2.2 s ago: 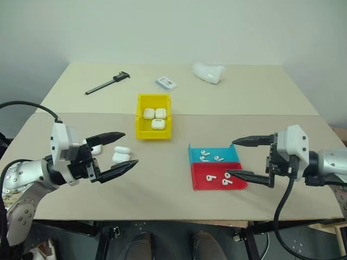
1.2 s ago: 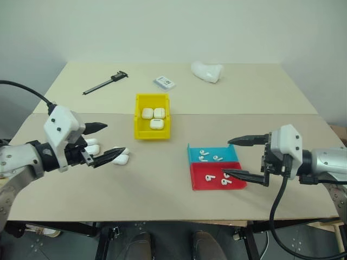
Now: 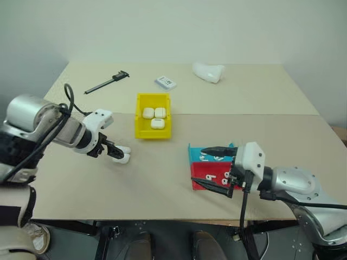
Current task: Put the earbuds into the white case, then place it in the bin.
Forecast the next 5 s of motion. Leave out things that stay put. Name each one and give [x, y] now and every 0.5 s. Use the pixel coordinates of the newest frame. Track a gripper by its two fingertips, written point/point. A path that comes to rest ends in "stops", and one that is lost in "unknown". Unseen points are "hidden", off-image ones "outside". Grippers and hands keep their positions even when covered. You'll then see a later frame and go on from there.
white earbud charging case: [121, 155] [121, 155] [121, 155] [121, 155] [113, 149] [112, 156] [117, 166] [122, 172] [124, 172] [125, 160] [143, 128]
left gripper: [107, 149]/[124, 157] [111, 152]/[128, 159] [112, 155]/[130, 160] [112, 157]/[128, 161] [105, 153]/[119, 158] [104, 155]/[115, 167] [109, 161]/[118, 180] [113, 165]/[121, 188] [117, 165]/[124, 187] [122, 154]/[128, 172] [142, 123]/[151, 141]
right gripper: [201, 151]/[191, 178] [193, 151]/[182, 178] [190, 150]/[178, 177] [189, 149]/[177, 177] [189, 150]/[177, 177] [188, 153]/[177, 180] [187, 155]/[177, 183] [186, 157]/[176, 185] [186, 158]/[176, 186] [188, 158]/[178, 187] [200, 151]/[192, 180]

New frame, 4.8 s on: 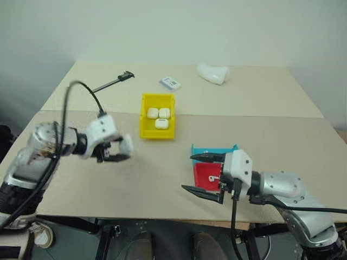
white earbud charging case: [126, 145] [169, 103] [174, 122] [177, 130] [176, 131] [175, 132] [175, 128] [188, 119] stops
white earbud: [210, 178] [210, 178] [210, 178] [210, 178] hidden hidden [207, 141] [202, 107] [194, 104] [192, 108] [192, 113]
left gripper: [124, 139]/[131, 157] [170, 99]/[181, 116] [175, 117]/[185, 137] [178, 124]/[187, 145] [177, 125]/[187, 146] [176, 126]/[186, 147] [176, 122]/[186, 143] [189, 114]/[199, 136] stops
right gripper: [190, 157]/[181, 186] [214, 143]/[208, 172] [218, 152]/[217, 172] [217, 161]/[218, 174] [213, 167]/[214, 177] [209, 173]/[210, 179] [206, 146]/[205, 151] [201, 104]/[197, 110] [193, 99]/[187, 106] [193, 99]/[186, 109] [202, 97]/[189, 118]

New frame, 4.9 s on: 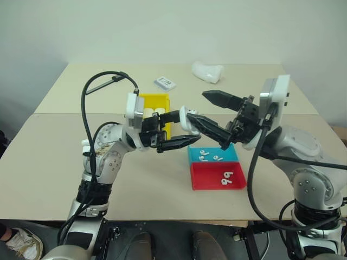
white earbud charging case: [190, 120] [186, 119] [181, 117] [176, 117] [175, 117] [175, 118] [175, 119] [175, 118] [178, 119] [183, 119] [185, 120]
white earbud: [192, 113] [188, 112] [183, 111] [177, 111] [176, 111] [177, 112] [177, 112] [176, 112] [180, 112] [185, 112] [186, 113]
white earbud: [204, 153] [204, 153] [204, 153] [202, 152] [201, 150] [203, 151] [203, 152] [203, 151] [209, 124] [200, 117] [190, 120]
left gripper: [191, 115]/[201, 137] [186, 113]/[196, 135] [181, 112]/[193, 133] [175, 111]/[188, 132] [174, 111]/[187, 133] [174, 112]/[187, 134] [174, 113]/[187, 134] [174, 112]/[187, 133] [178, 113]/[190, 134] [183, 113]/[194, 134] [185, 114]/[196, 136]
right gripper: [202, 93]/[187, 114] [205, 112]/[198, 135] [200, 132]/[204, 152] [199, 142]/[203, 154] [198, 148]/[200, 152] [203, 146]/[207, 157] [202, 145]/[206, 157] [201, 148]/[203, 155] [209, 121]/[207, 128] [199, 113]/[196, 121] [190, 115]/[186, 124]

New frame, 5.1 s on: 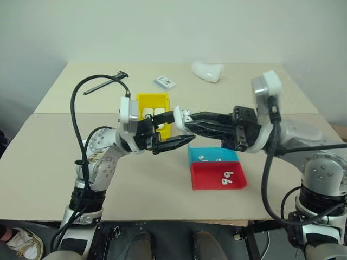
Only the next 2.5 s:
white earbud charging case: [185, 120] [184, 120] [197, 131] [187, 126] [170, 118] [159, 114]
white earbud: [187, 113] [187, 114] [199, 126] hidden hidden hidden
white earbud: [189, 121] [190, 125] [202, 135] hidden hidden hidden
left gripper: [185, 114]/[196, 136] [184, 114]/[195, 135] [198, 124]/[207, 144] [185, 120]/[195, 132] [165, 114]/[176, 118] [153, 111]/[165, 109]
right gripper: [189, 115]/[184, 124] [200, 116]/[194, 136] [183, 108]/[182, 111] [184, 122]/[183, 125] [190, 127]/[189, 129] [194, 129]/[193, 131]

